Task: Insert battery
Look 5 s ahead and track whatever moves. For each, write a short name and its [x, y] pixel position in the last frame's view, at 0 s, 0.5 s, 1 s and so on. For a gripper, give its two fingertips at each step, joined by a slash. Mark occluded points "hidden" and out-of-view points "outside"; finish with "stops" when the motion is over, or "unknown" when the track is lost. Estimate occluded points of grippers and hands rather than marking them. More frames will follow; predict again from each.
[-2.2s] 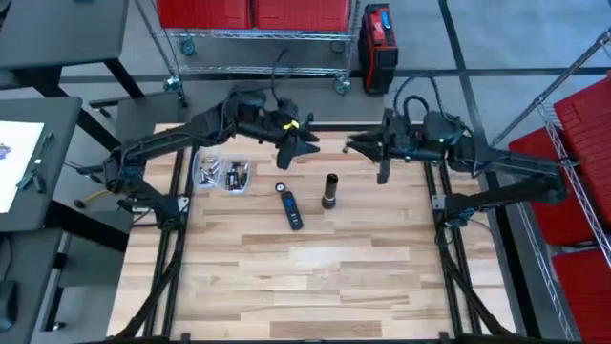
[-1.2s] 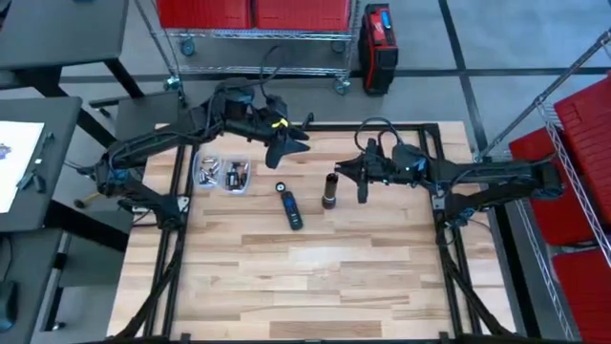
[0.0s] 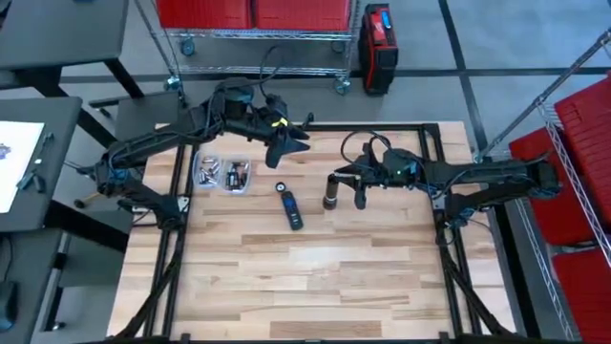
black and copper battery: [232, 179] [232, 179] [232, 179] [232, 179] [232, 179] [232, 179] [232, 179] [234, 177] [260, 152] [299, 138] [315, 141]
left gripper: [310, 147]/[309, 137] [294, 155]/[292, 145] [237, 179]/[231, 174] [236, 181]/[229, 177] [236, 181]/[229, 178] [235, 182]/[228, 179] [234, 181]/[230, 179] [236, 178]/[232, 176] [262, 153]/[260, 149] [301, 142]/[300, 136] [318, 147]/[316, 141]
right gripper: [333, 177]/[334, 171] [332, 170]/[335, 153] [339, 164]/[343, 147] [339, 165]/[344, 149] [340, 165]/[345, 150] [340, 165]/[345, 150] [340, 165]/[345, 150] [340, 165]/[345, 150] [339, 164]/[344, 149] [330, 157]/[333, 142] [323, 151]/[324, 139]

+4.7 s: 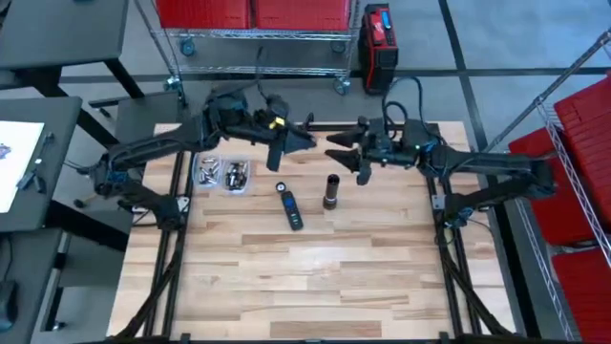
black and copper battery: [313, 140] [316, 142] [320, 145] [328, 138] [337, 123] [337, 120] [333, 128] [330, 136] [328, 141] [329, 144] [331, 152]
left gripper: [316, 144]/[314, 139] [319, 148]/[318, 142] [322, 152]/[321, 146] [323, 156]/[323, 147] [327, 148]/[323, 134] [330, 143]/[327, 129] [331, 146]/[329, 132] [331, 148]/[330, 136] [331, 149]/[330, 141] [332, 149]/[331, 142] [334, 154]/[334, 148]
right gripper: [325, 152]/[326, 138] [322, 151]/[323, 140] [319, 150]/[321, 142] [329, 138]/[331, 132] [342, 120]/[344, 114] [342, 115]/[344, 111] [335, 123]/[337, 119] [330, 130]/[332, 127] [329, 135]/[331, 131] [337, 129]/[339, 124] [360, 129]/[361, 121]

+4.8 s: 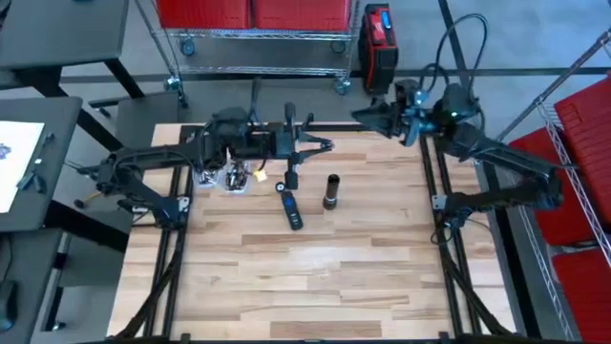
black and copper battery: [330, 146] [332, 162] [333, 174] [333, 177] [332, 179] hidden hidden hidden hidden hidden hidden
left gripper: [332, 148]/[332, 142] [335, 163]/[335, 156] [336, 175]/[336, 169] [336, 177]/[335, 171] [334, 179]/[333, 173] [330, 179]/[329, 171] [295, 163]/[293, 156] [239, 179]/[231, 173] [237, 179]/[231, 174] [235, 179]/[231, 175] [258, 157]/[255, 153]
right gripper: [352, 116]/[352, 112] [367, 145]/[369, 132] [364, 153]/[365, 139] [363, 152]/[365, 139] [364, 153]/[366, 140] [364, 155]/[366, 141] [365, 157]/[367, 144] [359, 168]/[363, 157] [359, 168]/[363, 157] [359, 168]/[364, 157] [364, 153]/[367, 141]

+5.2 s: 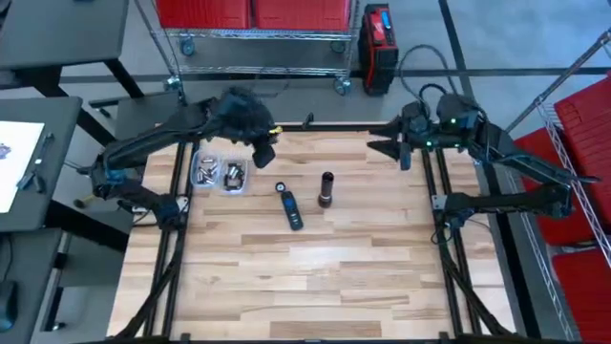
black and copper battery: hidden [314, 145] [317, 145] [319, 144] [319, 140] [320, 138] [320, 139] [320, 137] [318, 128] [322, 147] [325, 159]
left gripper: [274, 143]/[272, 139] [318, 151]/[316, 143] [320, 151]/[319, 144] [322, 149]/[321, 143] [325, 141]/[323, 136] [327, 135]/[325, 130] [329, 136]/[327, 132] [330, 133]/[328, 130] [330, 120]/[329, 116] [334, 141]/[334, 136] [336, 154]/[335, 149]
right gripper: [367, 143]/[368, 131] [317, 140]/[316, 126] [316, 144]/[317, 134] [316, 146]/[317, 140] [314, 146]/[316, 141] [313, 147]/[315, 142] [313, 148]/[315, 143] [317, 147]/[320, 140] [342, 138]/[350, 123] [363, 172]/[367, 157] [353, 188]/[357, 174]

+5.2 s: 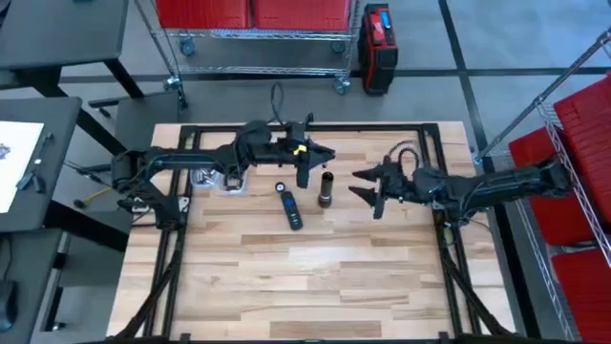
black and copper battery: [325, 161] [329, 164] [329, 163] [329, 163] [329, 163] [328, 163] [329, 163] [330, 162] [330, 163] [329, 168] [329, 172]
left gripper: [335, 157]/[335, 151] [338, 160]/[339, 154] [339, 160]/[339, 154] [338, 160]/[339, 154] [336, 160]/[337, 152] [335, 160]/[335, 151] [335, 160]/[335, 151] [334, 160]/[335, 152] [331, 162]/[332, 153] [324, 165]/[325, 157] [317, 168]/[317, 160]
right gripper: [348, 187]/[352, 173] [331, 173]/[334, 160] [323, 169]/[329, 157] [326, 165]/[327, 158] [326, 166]/[327, 159] [326, 166]/[327, 160] [326, 165]/[328, 158] [326, 164]/[328, 157] [327, 165]/[328, 158] [327, 169]/[328, 162] [327, 172]/[328, 167]

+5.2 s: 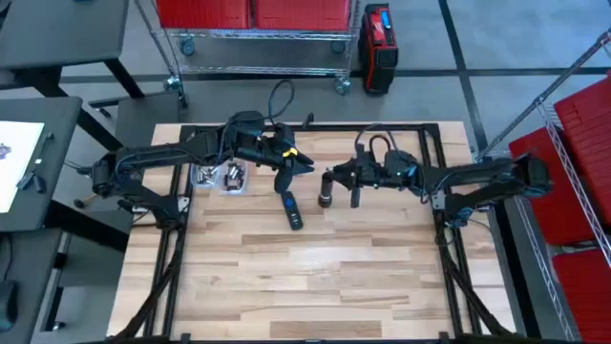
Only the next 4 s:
left gripper: [314, 169]/[314, 161] [314, 169]/[314, 161] [314, 169]/[314, 161] [314, 169]/[314, 161] [302, 171]/[301, 164] [271, 176]/[267, 170] [239, 181]/[233, 176] [234, 183]/[227, 178] [233, 183]/[228, 179]
right gripper: [327, 174]/[328, 169] [326, 175]/[328, 170] [325, 176]/[327, 171] [325, 178]/[327, 169] [328, 178]/[329, 165] [336, 172]/[338, 161] [343, 167]/[347, 156] stops

